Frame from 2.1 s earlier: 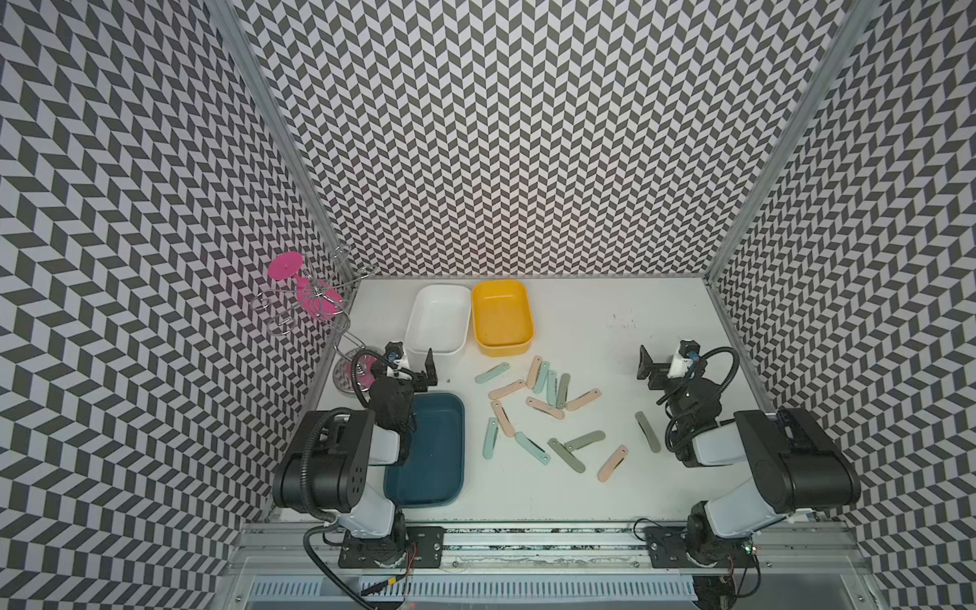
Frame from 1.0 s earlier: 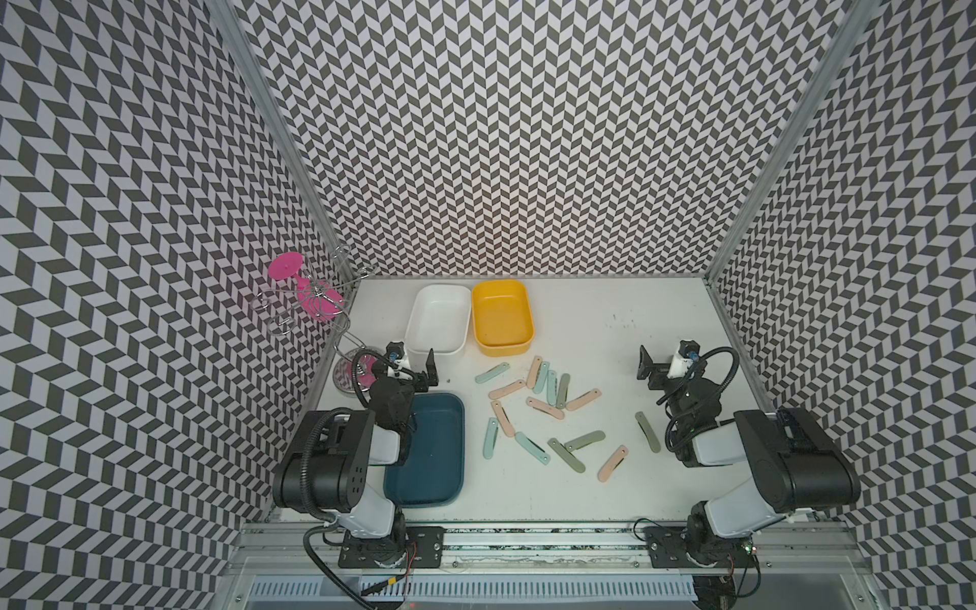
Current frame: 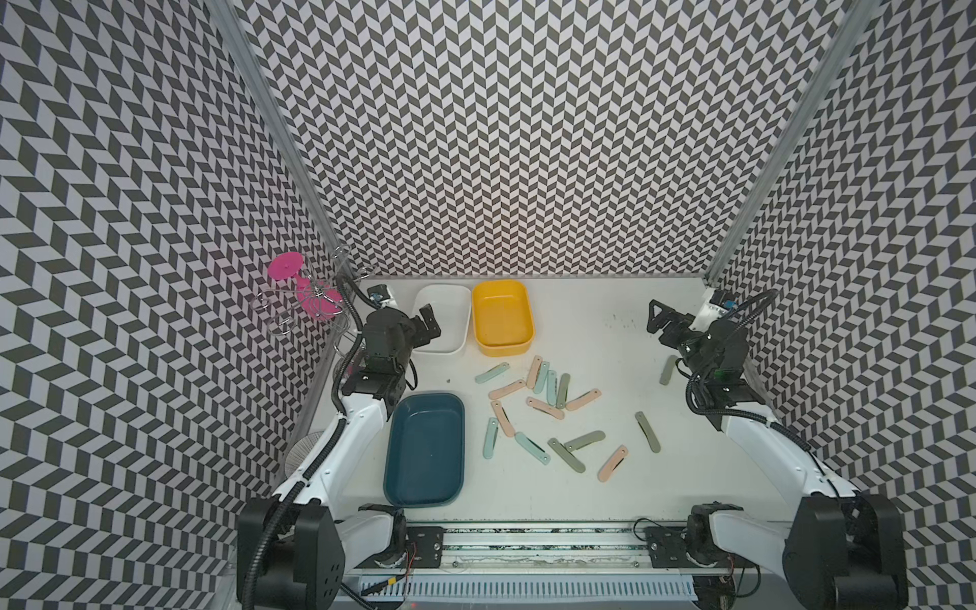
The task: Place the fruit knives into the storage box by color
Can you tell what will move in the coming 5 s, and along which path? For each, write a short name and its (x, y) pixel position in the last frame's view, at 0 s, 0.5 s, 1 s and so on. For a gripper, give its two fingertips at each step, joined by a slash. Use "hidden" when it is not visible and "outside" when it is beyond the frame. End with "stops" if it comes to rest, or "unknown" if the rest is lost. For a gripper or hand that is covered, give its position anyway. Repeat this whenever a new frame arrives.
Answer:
dark teal storage box: (425, 448) (425, 448) (425, 448) (426, 441) (450, 415) (525, 356) (583, 315) (593, 325) (600, 335) (603, 342) (605, 345)
robot's left gripper: (392, 319)/(429, 307) (442, 388)/(479, 381) (453, 412)/(472, 410) (463, 414)/(464, 414) (496, 375)/(497, 375) (597, 333)/(598, 333) (639, 329)/(639, 330) (645, 342)/(646, 342) (646, 337)/(653, 349) (640, 320)/(663, 350) (575, 286)/(609, 303)
robot's right gripper: (651, 303)/(682, 314) (600, 350)/(624, 353) (596, 357)/(621, 359) (597, 357)/(622, 359) (598, 345)/(625, 348) (664, 309)/(691, 328) (692, 335)/(713, 362) (678, 343)/(697, 369) (676, 343)/(696, 368) (672, 342)/(691, 366) (623, 350)/(645, 365)

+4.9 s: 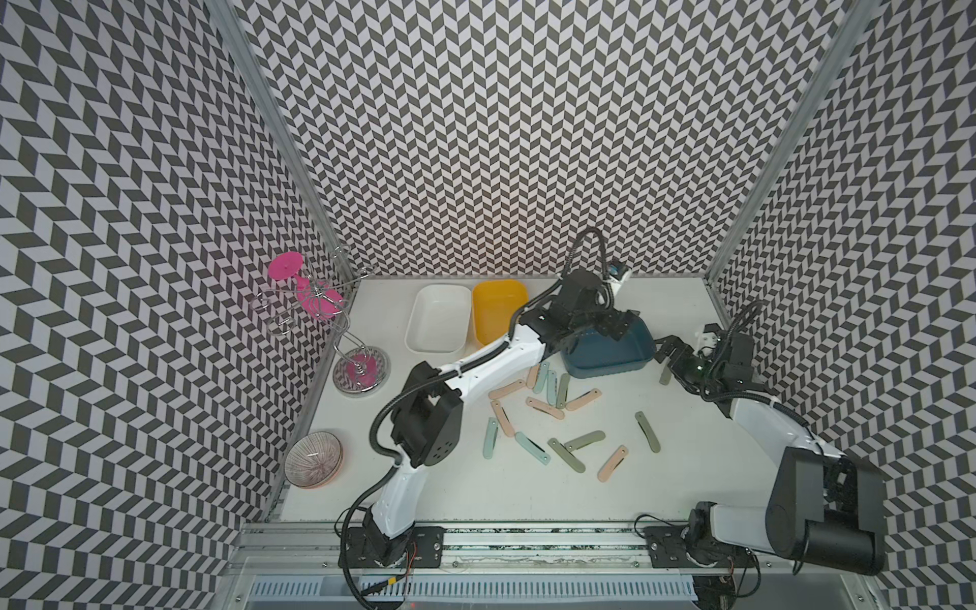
robot's left gripper: (605, 289)/(637, 312) (512, 327)/(546, 330) (500, 338)/(532, 339) (493, 340)/(524, 341) (496, 347)/(526, 348) (496, 347)/(527, 348) (496, 350)/(526, 350) (494, 351)/(524, 352) (496, 355)/(525, 356) stops
robot's right gripper: (646, 344)/(666, 363) (584, 364)/(607, 376) (555, 359)/(579, 370) (551, 349)/(575, 360) (573, 355)/(598, 367) (582, 348)/(608, 360) (588, 361)/(616, 369) (602, 430)/(629, 436) (597, 469)/(623, 473) (602, 466)/(617, 467) (617, 447)/(624, 447)

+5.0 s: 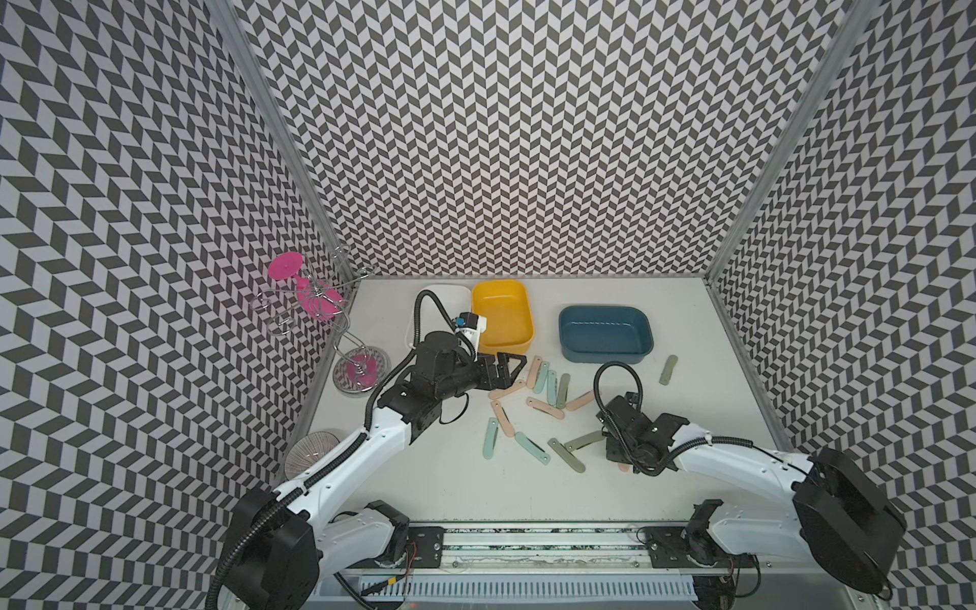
pink folding fruit knife: (622, 451) (619, 435) (621, 435) (622, 435) (621, 435) (613, 430) (616, 407) hidden (580, 329) (580, 337) (580, 339)
robot's left gripper: (497, 358)/(525, 359) (498, 359)/(527, 360) (499, 360)/(527, 361) (500, 362)/(528, 362) (501, 362)/(529, 361) (501, 362)/(529, 361) (508, 348)/(536, 345) (520, 321)/(547, 317) (512, 318)/(538, 311) stops
robot's right gripper: (617, 447)/(624, 447) (614, 423)/(627, 426) (611, 417)/(623, 419) (610, 429)/(627, 431) (604, 428)/(615, 430) (603, 422)/(609, 423) (609, 403)/(615, 404) (600, 331)/(605, 332) (578, 316)/(583, 317) (571, 335)/(576, 335) (566, 336)/(572, 337)

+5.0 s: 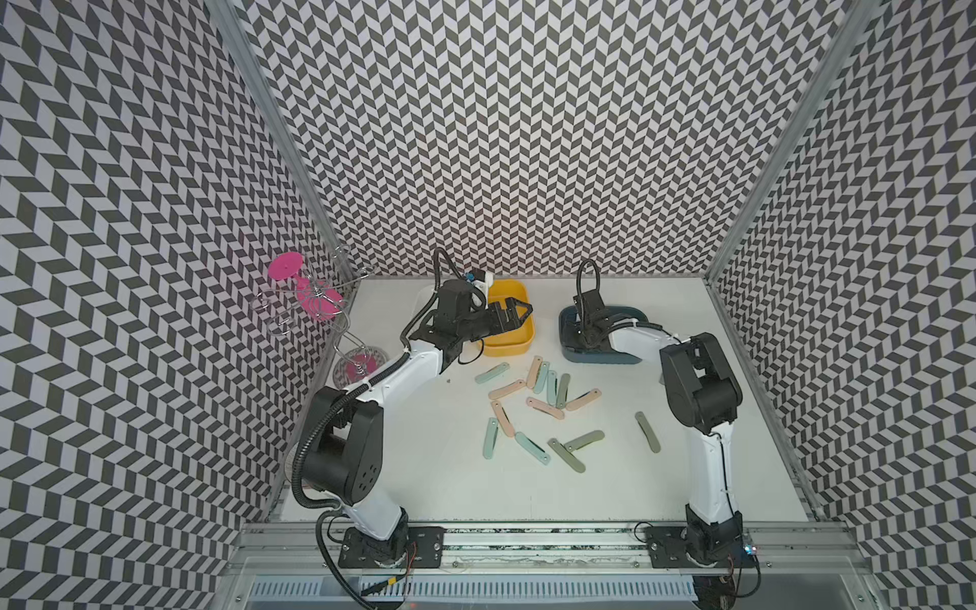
robot's left gripper: (506, 316)/(531, 308) (506, 319)/(531, 310) (499, 321)/(525, 313) (497, 327)/(524, 319) (498, 331)/(525, 324) (498, 333)/(525, 326) (497, 336)/(524, 330) (492, 343)/(519, 338) (495, 348)/(522, 344) stops
robot's right gripper: (566, 336)/(572, 337) (565, 330)/(579, 333) (570, 306)/(590, 311) (567, 331)/(586, 338) (562, 332)/(580, 340) (560, 330)/(577, 338) (565, 316)/(582, 324) (579, 357)/(600, 363) (575, 398)/(596, 404) (569, 390)/(586, 396) (570, 391)/(584, 393)

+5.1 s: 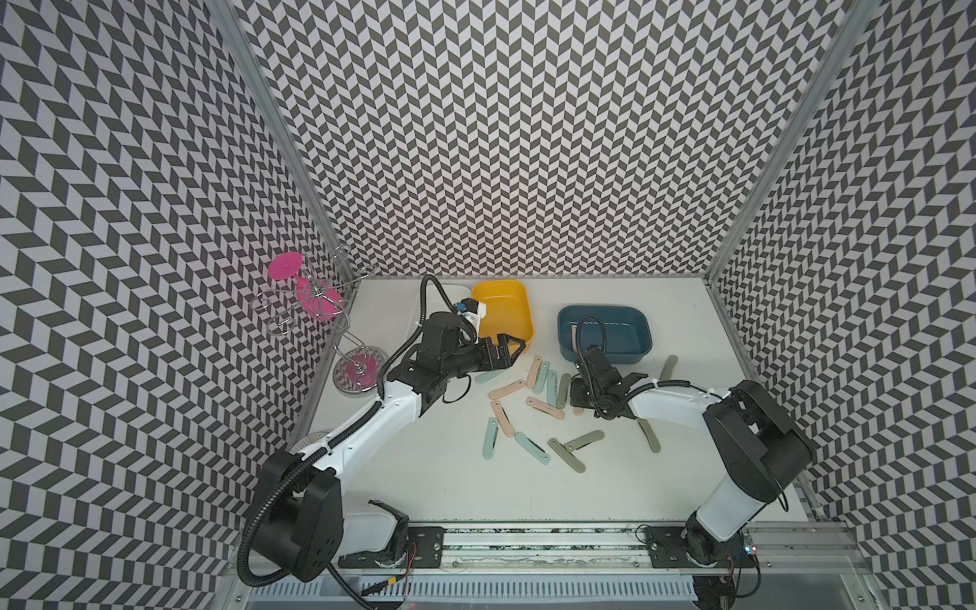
pink folding fruit knife: (583, 400) (584, 400) hidden hidden hidden hidden (598, 322) (595, 311) hidden hidden (584, 337)
robot's left gripper: (497, 347)/(525, 344) (498, 348)/(525, 345) (498, 349)/(525, 346) (499, 350)/(526, 346) (501, 352)/(528, 348) (512, 348)/(539, 343) (527, 320)/(553, 314) stops
robot's right gripper: (572, 392)/(585, 393) (577, 394)/(593, 395) (575, 401)/(589, 401) (578, 398)/(590, 398) (580, 398)/(586, 397) (582, 392)/(588, 392) (587, 347)/(593, 348) (593, 305)/(598, 306) (585, 328)/(590, 328) stops

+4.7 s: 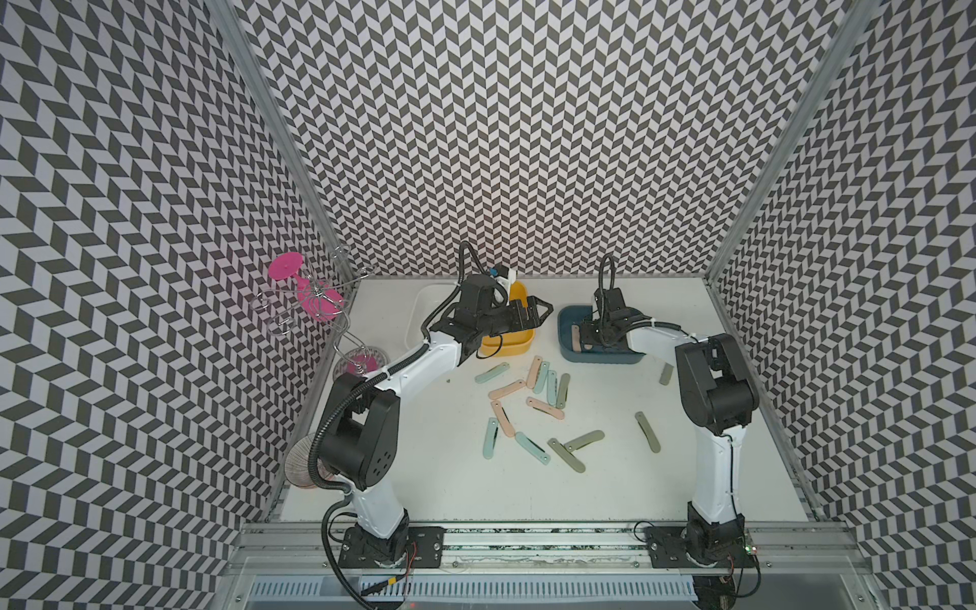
robot's left gripper: (526, 314)/(552, 308) (525, 313)/(551, 307) (525, 314)/(550, 308) (515, 332)/(541, 326) (493, 353)/(520, 348) (486, 357)/(514, 351) stops
robot's right gripper: (584, 331)/(589, 332) (579, 332)/(590, 333) (584, 318)/(599, 320) (579, 321)/(595, 322) (557, 404)/(577, 399) (546, 415)/(565, 409) (533, 424)/(550, 417) (528, 412)/(543, 405) (525, 407)/(536, 401) stops

